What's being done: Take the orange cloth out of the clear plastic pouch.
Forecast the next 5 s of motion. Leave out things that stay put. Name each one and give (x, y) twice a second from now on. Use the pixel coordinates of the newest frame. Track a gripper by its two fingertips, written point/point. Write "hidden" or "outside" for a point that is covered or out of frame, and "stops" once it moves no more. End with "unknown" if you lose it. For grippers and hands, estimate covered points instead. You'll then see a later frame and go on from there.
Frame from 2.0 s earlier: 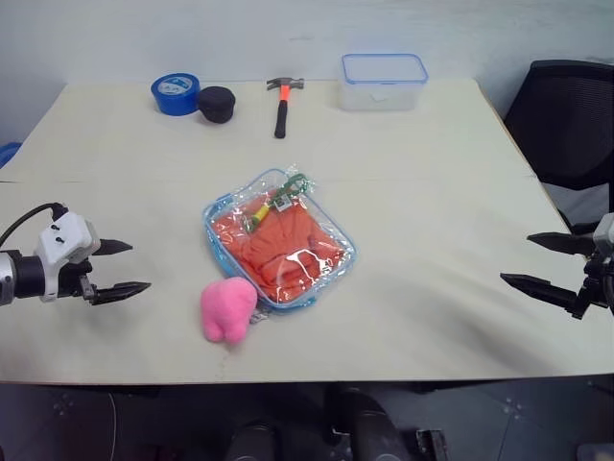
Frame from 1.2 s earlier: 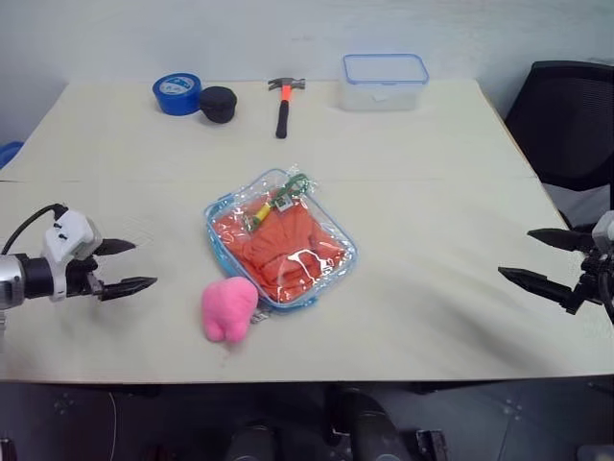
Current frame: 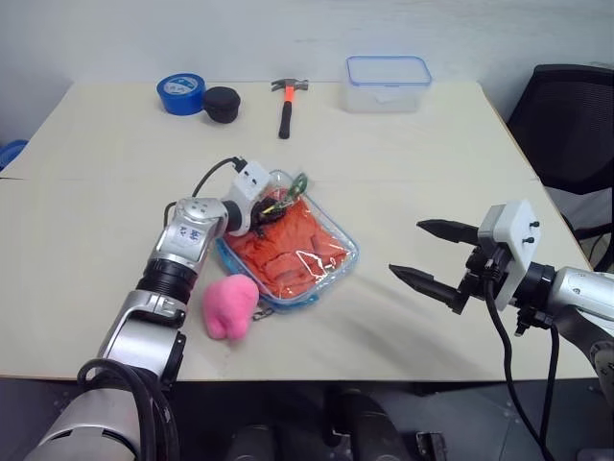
clear plastic pouch with blue trim: (279, 240) (279, 240) (279, 240) (279, 240) (267, 238) (273, 238) (306, 238) (315, 238) (324, 238) (327, 237) (320, 233)
orange cloth: (279, 245) (279, 245) (279, 245) (279, 245) (266, 241) (271, 240) (304, 238) (313, 238) (322, 237) (326, 236) (319, 232)
pink plush keychain toy: (228, 308) (228, 308) (228, 308) (228, 308) (218, 309) (231, 311) (287, 317) (293, 318) (300, 319) (307, 319) (320, 318)
green and yellow hook in clear wrapper: (280, 200) (194, 197) (61, 239) (61, 247) stops
left gripper: (281, 204)/(286, 209) (195, 203)/(198, 206) (66, 248)/(71, 252) (10, 208)/(53, 216) (153, 281)/(159, 322) (164, 259)/(171, 298) (195, 252)/(198, 291) (222, 236)/(221, 273) (250, 219)/(245, 255) (263, 221)/(255, 252) (265, 238)/(261, 257)
right gripper: (416, 224)/(388, 265) (393, 227)/(372, 274) (365, 231)/(353, 281) (350, 246)/(339, 295) (297, 255)/(291, 303) (295, 283)/(296, 296) (352, 278)/(356, 284) (363, 269)/(366, 287) (373, 260)/(376, 290) (382, 264)/(384, 300) (383, 271)/(382, 306)

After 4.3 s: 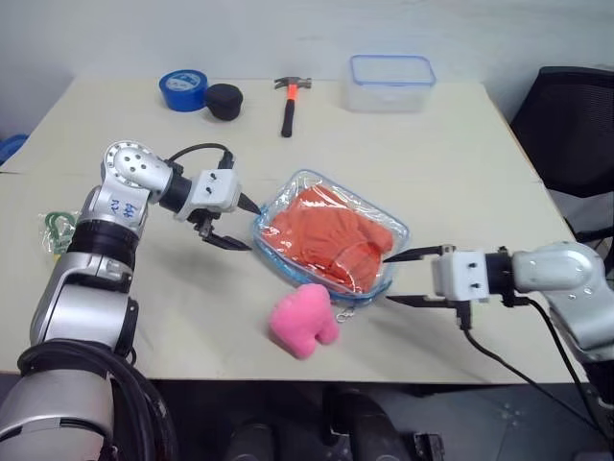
clear plastic pouch with blue trim: (330, 238) (323, 234) (316, 231) (308, 228) (307, 228) (301, 229) (302, 229) (315, 221) (322, 219) stops
orange cloth: (328, 237) (322, 233) (315, 230) (308, 227) (307, 228) (301, 229) (302, 229) (315, 221) (321, 219) stops
pink plush keychain toy: (302, 320) (315, 318) (328, 317) (338, 316) (339, 316) (334, 314) (333, 310) (265, 274) (195, 245) stops
left gripper: (262, 214)/(252, 250) (264, 231)/(258, 255) (266, 248)/(265, 261) (255, 251)/(264, 265) (298, 276)/(294, 303) (326, 303)/(313, 332) (319, 303)/(313, 315) (244, 271)/(243, 277) (171, 243)/(171, 249) (178, 243)/(184, 259) (211, 216)/(218, 250)
right gripper: (382, 261)/(385, 297) (383, 268)/(383, 304) (383, 275)/(381, 310) (388, 277)/(383, 311) (389, 265)/(387, 300) (385, 255)/(387, 284) (370, 255)/(372, 267) (372, 254)/(374, 259) (378, 256)/(380, 261) (376, 252)/(378, 276) (392, 254)/(378, 295)

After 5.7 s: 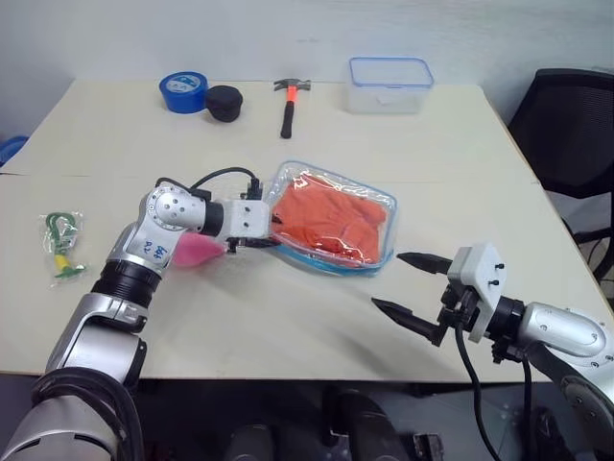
clear plastic pouch with blue trim: (329, 220) (329, 220) (330, 220) (333, 220) (340, 220) stops
orange cloth: (328, 219) (328, 219) (329, 219) (331, 219) (338, 218) (343, 219) (342, 220) (342, 219) (342, 219) (340, 218) (338, 215)
pink plush keychain toy: (193, 245) (193, 245) (190, 244) (198, 244) (211, 245) (221, 245) (225, 246) (224, 246) (225, 246) stops
left gripper: (284, 223)/(282, 243) (309, 210)/(310, 215) (275, 220)/(273, 238) (285, 218)/(281, 239) (298, 218)/(297, 230) (306, 220)/(308, 226) (303, 220)/(305, 226) (304, 221)/(306, 227) (312, 219)/(314, 225) (311, 216)/(314, 222) (310, 222)/(312, 228)
right gripper: (396, 255)/(370, 298) (387, 259)/(369, 296) (374, 268)/(361, 299) (373, 263)/(357, 303) (358, 250)/(349, 276) (342, 238)/(335, 267) (337, 236)/(323, 278) (343, 237)/(340, 258) (351, 227)/(342, 256) (343, 226)/(342, 257) (339, 243)/(342, 253)

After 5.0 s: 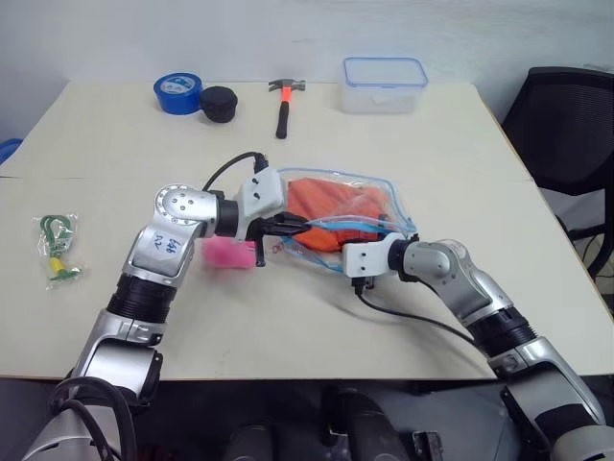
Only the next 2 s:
clear plastic pouch with blue trim: (343, 219) (345, 217) (335, 211) (308, 206) (316, 214)
orange cloth: (338, 215) (346, 234) (365, 300) (456, 274) (456, 232)
left gripper: (310, 222)/(312, 228) (312, 201)/(315, 207) (289, 195)/(291, 200) (261, 199)/(263, 203) (274, 229)/(277, 235)
right gripper: (339, 243)/(342, 253) (339, 264)/(341, 269) (389, 330)/(391, 335) (474, 307)/(476, 313) (452, 257)/(445, 268)

